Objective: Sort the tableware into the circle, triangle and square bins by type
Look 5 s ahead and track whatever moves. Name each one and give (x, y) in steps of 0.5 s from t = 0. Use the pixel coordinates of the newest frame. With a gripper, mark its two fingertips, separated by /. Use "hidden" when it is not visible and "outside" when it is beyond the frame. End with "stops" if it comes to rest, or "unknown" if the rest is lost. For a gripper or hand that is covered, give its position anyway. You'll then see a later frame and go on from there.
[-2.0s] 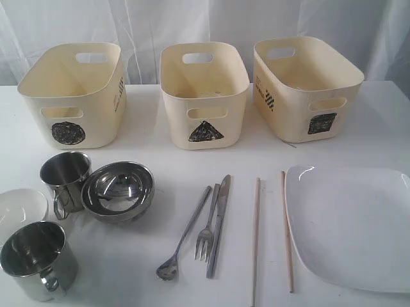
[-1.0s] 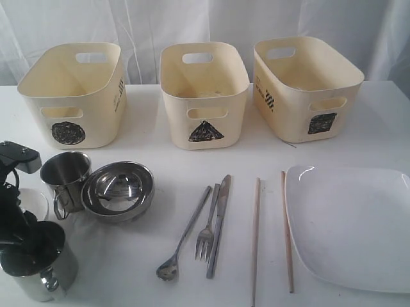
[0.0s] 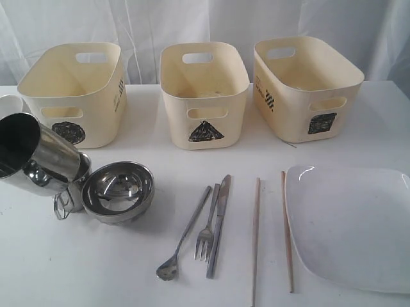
large steel mug: (37, 155) (61, 107) (85, 59) (84, 61) (82, 72) (81, 88) (79, 105) (78, 112) stops
small white bowl: (5, 116) (27, 67) (48, 18) (65, 44) (74, 62) (77, 74) (80, 87) (81, 92) stops
steel mug with wire handle: (67, 183) (67, 183) (67, 183) (67, 183) (67, 183) (67, 183) (67, 183) (67, 183) (65, 184) (46, 166) (50, 58)
robot's left gripper: (8, 90)/(16, 94) outside outside outside (85, 15)/(91, 18) (91, 16)/(108, 29) outside (42, 116)/(65, 117) (66, 130)/(87, 131) (63, 123)/(71, 124) outside

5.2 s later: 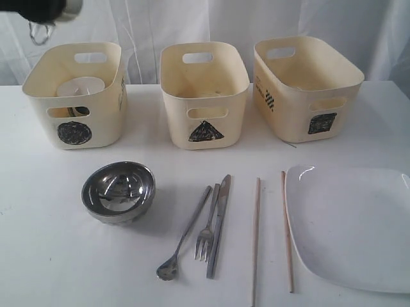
steel mug with wire handle: (54, 6) (79, 53) (90, 82) (85, 84) (85, 82) (83, 81) hidden (89, 89) hidden hidden hidden
steel bowl: (118, 192) (118, 192) (118, 192) (118, 192) (119, 196) (107, 162) (62, 52) (63, 29) (84, 57) (90, 72) (90, 72)
robot's left gripper: outside outside/(109, 5) (38, 10)/(68, 11) (87, 129)/(109, 132) (101, 157)/(125, 159) (111, 154)/(117, 155) outside outside (61, 5)/(87, 9) outside (48, 64)/(51, 65)

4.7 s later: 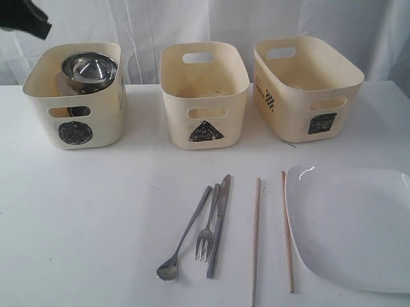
robot's left gripper: outside (44, 92)/(47, 92) outside outside outside outside outside outside outside stops

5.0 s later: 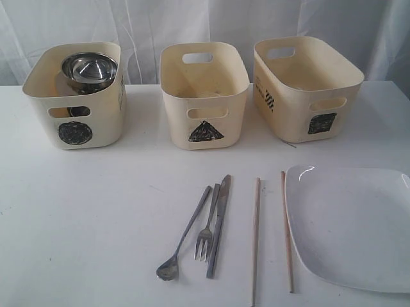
long steel spoon: (183, 237) (183, 237) (183, 237) (183, 237) (183, 237) (183, 237) (183, 237) (180, 235) (175, 232) (170, 230) (170, 230)
steel fork: (208, 226) (208, 226) (208, 226) (208, 226) (208, 226) (208, 226) (208, 226) (209, 228) (212, 230) stops
robot's right gripper: outside outside outside outside (262, 186)/(262, 186) (173, 220)/(173, 220) (158, 239)/(190, 230) (155, 238)/(185, 234) (183, 248)/(209, 236) (166, 209)/(183, 186) (171, 214)/(171, 185)

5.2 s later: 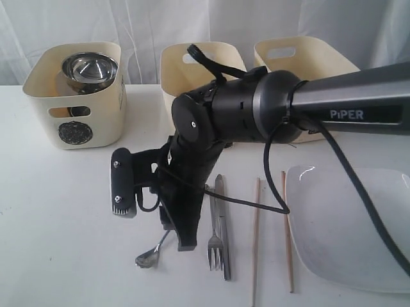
long steel spoon: (170, 230) (170, 230) (168, 228) (179, 246) (153, 216) hidden hidden hidden hidden hidden hidden
steel fork: (215, 232) (215, 232) (215, 232) (229, 239) stops
steel knife: (223, 226) (223, 226) (223, 226) (243, 233) stops
wooden chopstick: (256, 242) (256, 242) (256, 242) (272, 256) (294, 249) stops
robot's right gripper: (169, 221)/(168, 194) (175, 244)/(165, 221) (172, 238)/(162, 218) (177, 263)/(175, 260) (159, 243)/(158, 240) (154, 15)/(156, 12) (191, 50)/(207, 42) (265, 80)/(265, 80) (340, 287)/(340, 287) outside/(345, 298) outside/(340, 303)

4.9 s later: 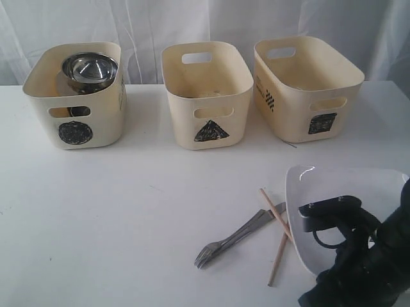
wooden chopstick: (299, 248) (290, 247) (282, 246) (250, 196) (218, 146) (198, 94) (224, 36) (223, 41) (199, 105) stops
robot's right gripper: outside/(341, 300) outside outside outside (249, 288)/(251, 287) (217, 130)/(219, 130) (230, 54)/(232, 55) (225, 80)/(228, 80) (214, 65)/(224, 64) (251, 184)/(251, 184) (224, 240)/(221, 222)

